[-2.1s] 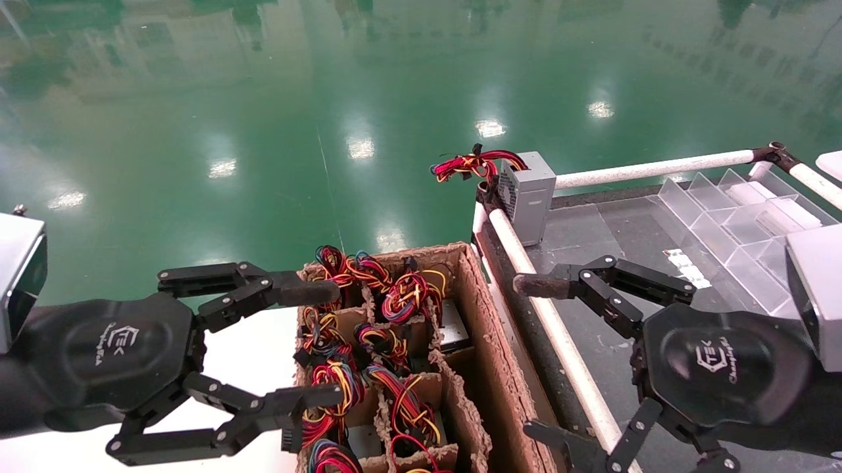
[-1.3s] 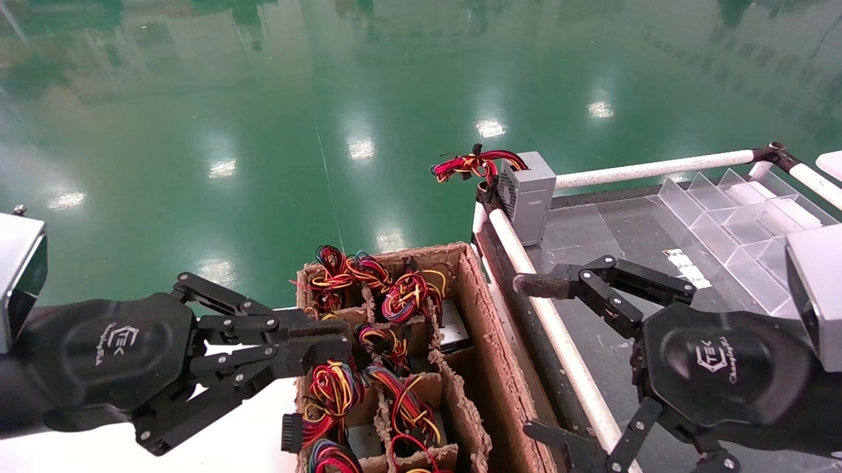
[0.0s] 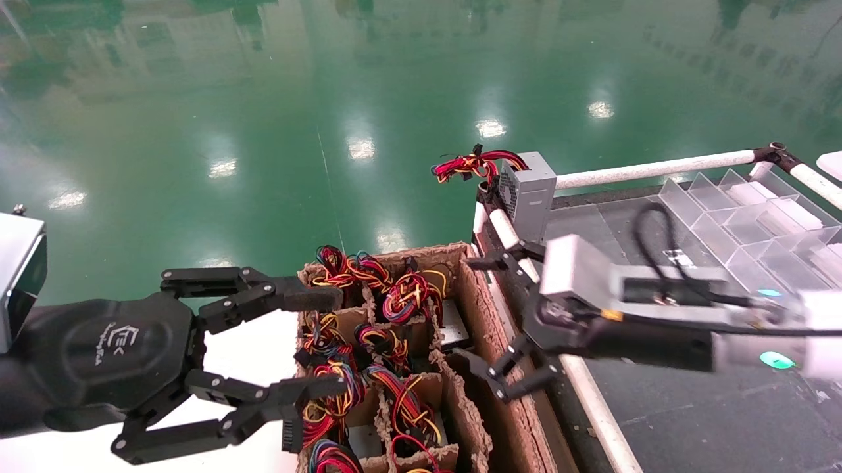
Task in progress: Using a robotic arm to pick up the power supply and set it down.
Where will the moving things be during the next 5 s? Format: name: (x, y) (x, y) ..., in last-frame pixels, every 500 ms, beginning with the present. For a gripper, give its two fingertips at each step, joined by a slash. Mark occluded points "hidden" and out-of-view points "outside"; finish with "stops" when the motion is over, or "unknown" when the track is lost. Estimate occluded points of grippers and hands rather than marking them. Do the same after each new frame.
grey power supply with coloured cables: (413, 315) (413, 315) (413, 315) (413, 315) (413, 315) (413, 315) (415, 313) (417, 311) (434, 278) (452, 245) (478, 214)
robot's left gripper: (346, 367)/(346, 314) (332, 403)/(333, 288) (320, 420)/(324, 278) stops
robot's right gripper: (453, 358)/(469, 285) (429, 339)/(437, 277) (415, 328)/(419, 270) (407, 325)/(409, 268) (399, 326)/(401, 271) (399, 320)/(400, 277) (408, 310)/(408, 291) (408, 286)/(409, 282) (415, 243)/(416, 240) (436, 183)/(437, 180) (473, 69)/(474, 65)

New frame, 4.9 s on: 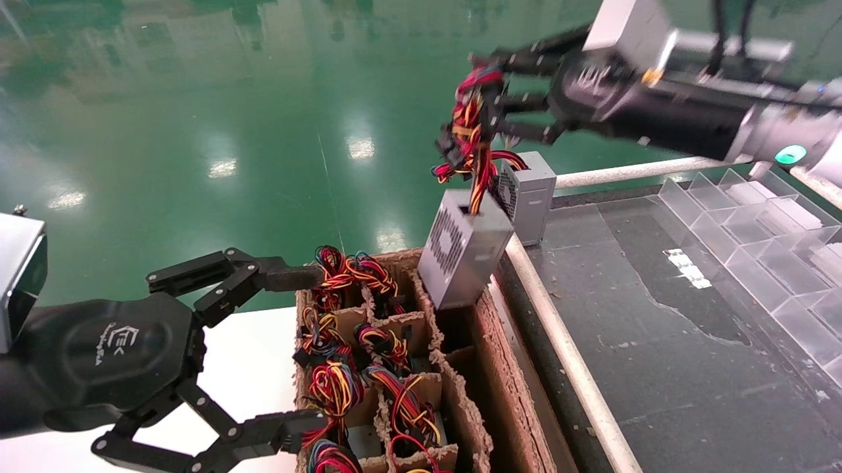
grey power supply with coloured cables: (466, 218) (529, 199) (592, 180) (585, 196) (597, 201) (588, 184) (572, 173) (561, 170) (564, 173) (563, 177) (556, 181)
robot's right gripper: (463, 94)/(465, 90) (534, 10)/(536, 6) (602, 26)/(605, 22) (614, 58)/(616, 55) (619, 69)/(621, 67) (610, 63)/(612, 61) (580, 48)/(582, 46) (549, 56)/(551, 53) (548, 72)/(552, 67) (547, 86)/(560, 67) (530, 125)/(555, 87)

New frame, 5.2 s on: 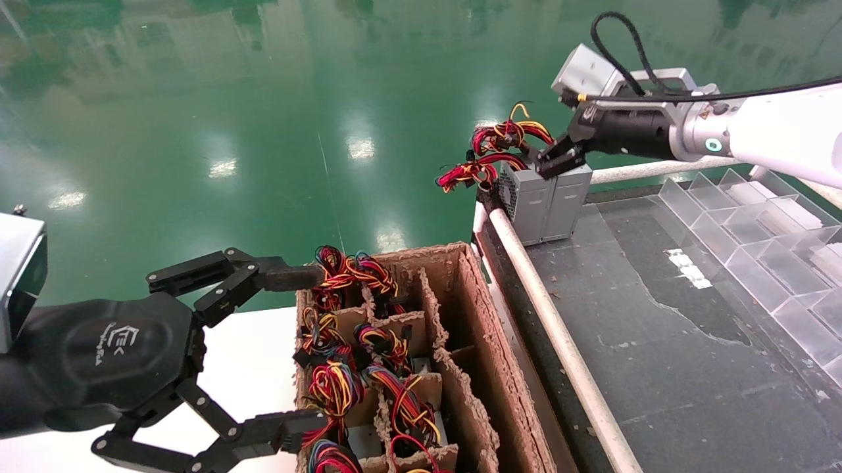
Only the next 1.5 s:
robot's right gripper: (526, 141)/(551, 98) (537, 78)/(578, 35) (564, 29)/outside (562, 73)/(606, 31)

